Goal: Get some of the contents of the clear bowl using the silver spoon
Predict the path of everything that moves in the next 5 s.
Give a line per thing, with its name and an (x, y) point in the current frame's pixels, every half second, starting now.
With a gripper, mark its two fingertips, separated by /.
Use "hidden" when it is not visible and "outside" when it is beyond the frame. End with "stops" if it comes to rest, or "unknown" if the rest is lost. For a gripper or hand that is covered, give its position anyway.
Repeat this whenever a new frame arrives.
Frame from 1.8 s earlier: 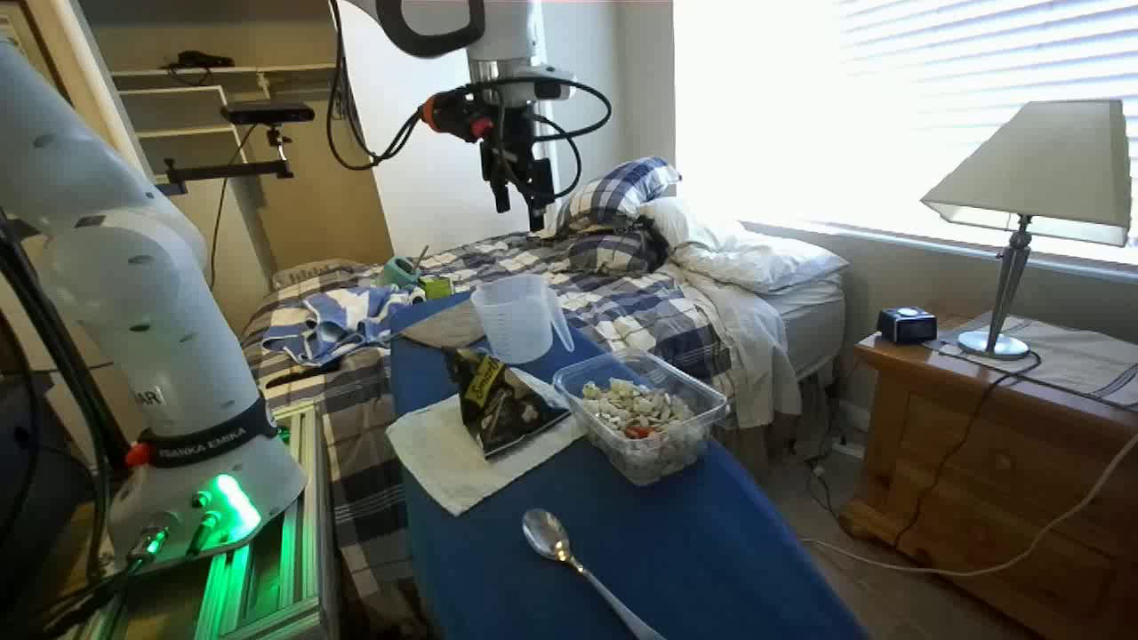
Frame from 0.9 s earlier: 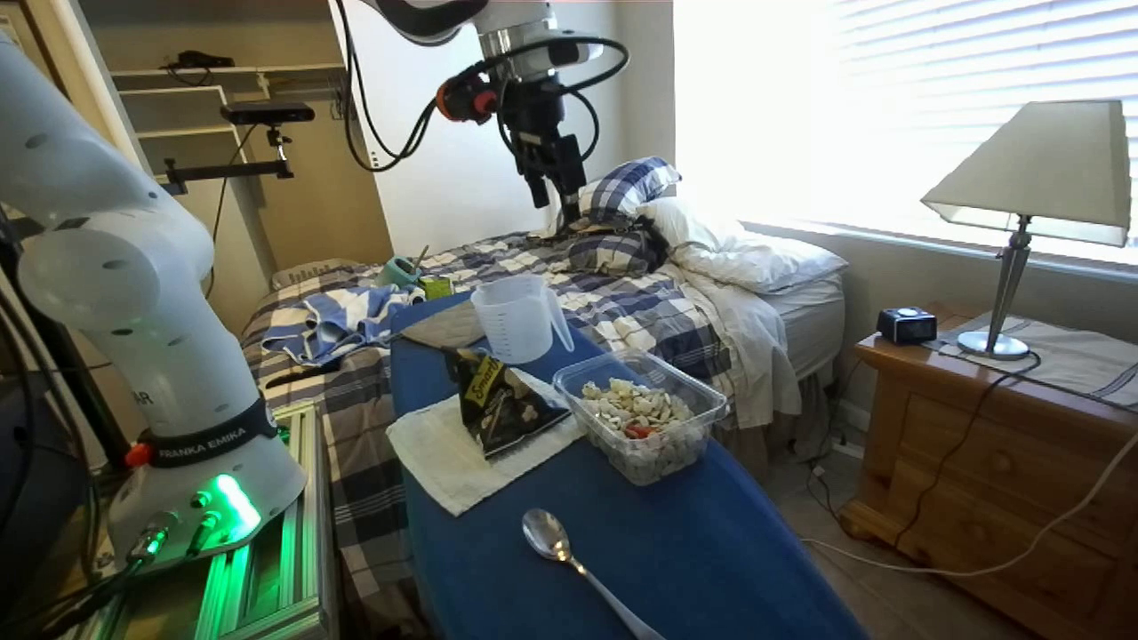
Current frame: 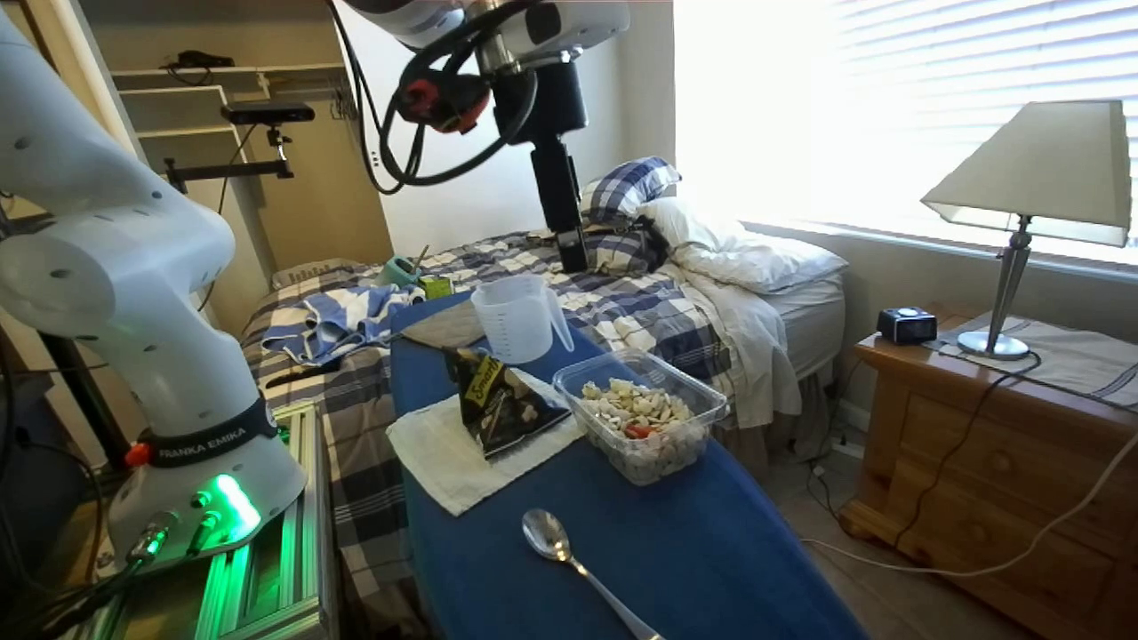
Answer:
silver spoon: (590, 578) (590, 578) (590, 578) (590, 578) (590, 578) (590, 578) (590, 578) (589, 579) (589, 581) (620, 535) (655, 482)
gripper: (576, 270)/(577, 252) (569, 280)/(575, 259) (514, 362)/(560, 320) (484, 474)/(549, 414) (489, 501)/(553, 439) (538, 582)/(599, 509) (565, 636)/(607, 578) (577, 636)/(619, 577) (585, 618)/(617, 576) (610, 586)/(615, 580) (635, 564)/(640, 558)

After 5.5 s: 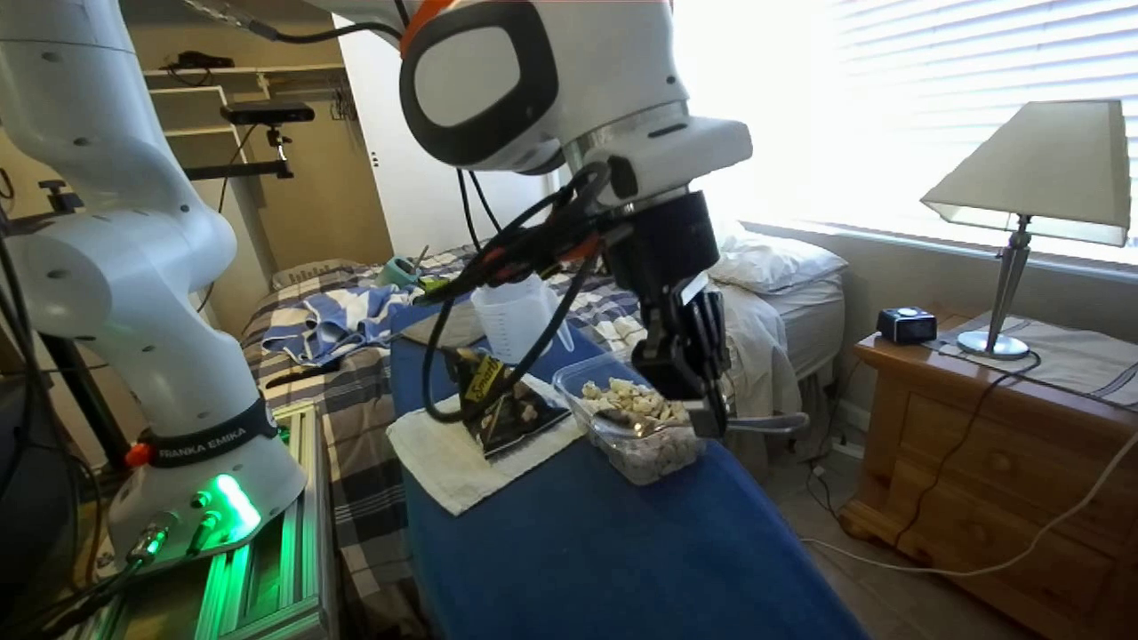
silver spoon: (693, 425) (695, 397) (689, 379) (684, 374) (682, 383) (682, 397) (681, 411) (685, 417) (684, 415) (673, 402) (660, 385)
few pale seeds: (617, 411) (617, 411) (617, 411) (617, 411) (617, 412) (617, 414) (617, 416) (620, 416) (619, 409) (613, 396) (606, 380)
gripper: (710, 432)/(713, 427) (725, 385)/(726, 381) (706, 372)/(706, 367) (700, 364)/(701, 359) (700, 381)/(700, 377) (693, 398)/(693, 394) (693, 414)/(693, 409) (699, 420)/(700, 415) (704, 422)/(705, 417) (675, 399)/(677, 396) (657, 389)/(659, 386)

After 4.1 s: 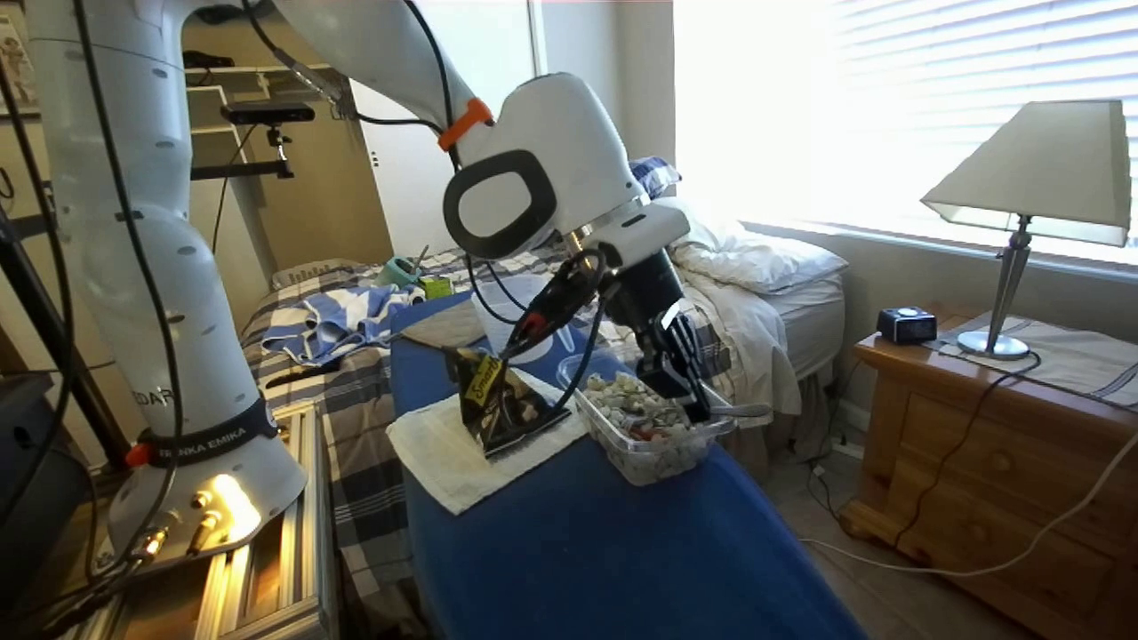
silver spoon: (683, 414) (669, 397) (656, 380) (654, 364) (656, 357) (652, 359) (631, 378) (595, 429) (575, 501) (594, 536) (619, 567)
few pale seeds: (619, 407) (611, 392) (604, 376) (599, 358) (594, 346) (583, 346) (560, 360) (525, 399) (509, 464) (528, 501) (553, 533)
gripper: (700, 417)/(702, 413) (668, 396)/(670, 393) (658, 385)/(660, 382) (670, 366)/(672, 363) (670, 360)/(674, 358) (661, 363)/(665, 361) (650, 379)/(655, 376) (607, 448)/(615, 445) (581, 522)/(587, 518) (608, 552)/(614, 547) (634, 583)/(638, 578)

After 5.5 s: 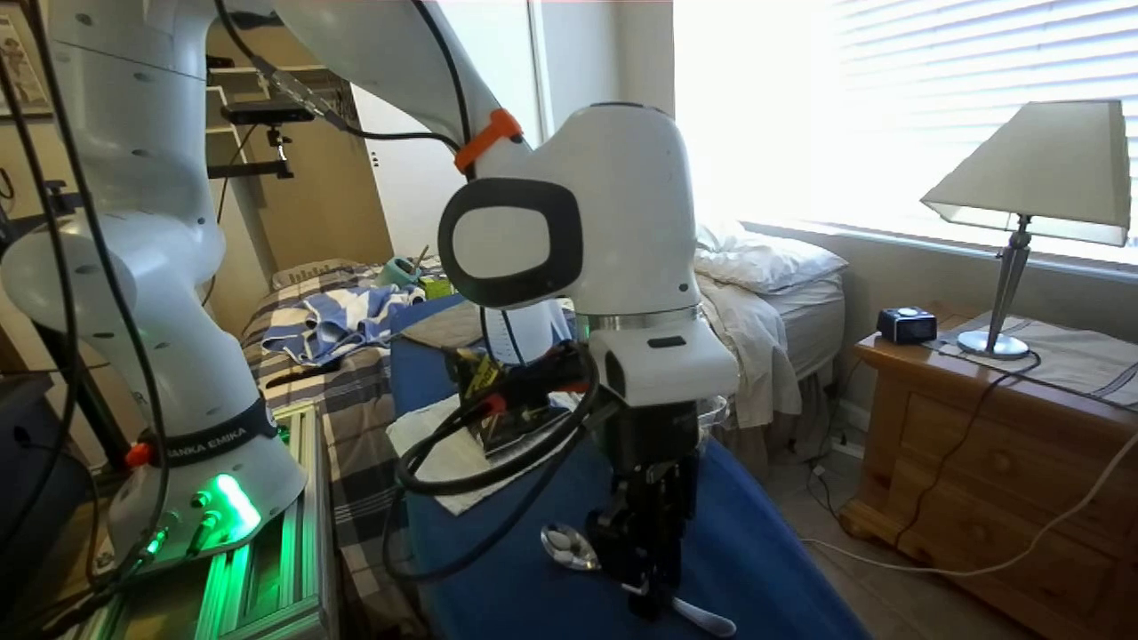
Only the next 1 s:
gripper: (645, 609)/(666, 580) (637, 588)/(680, 528) (613, 475)/(659, 428)

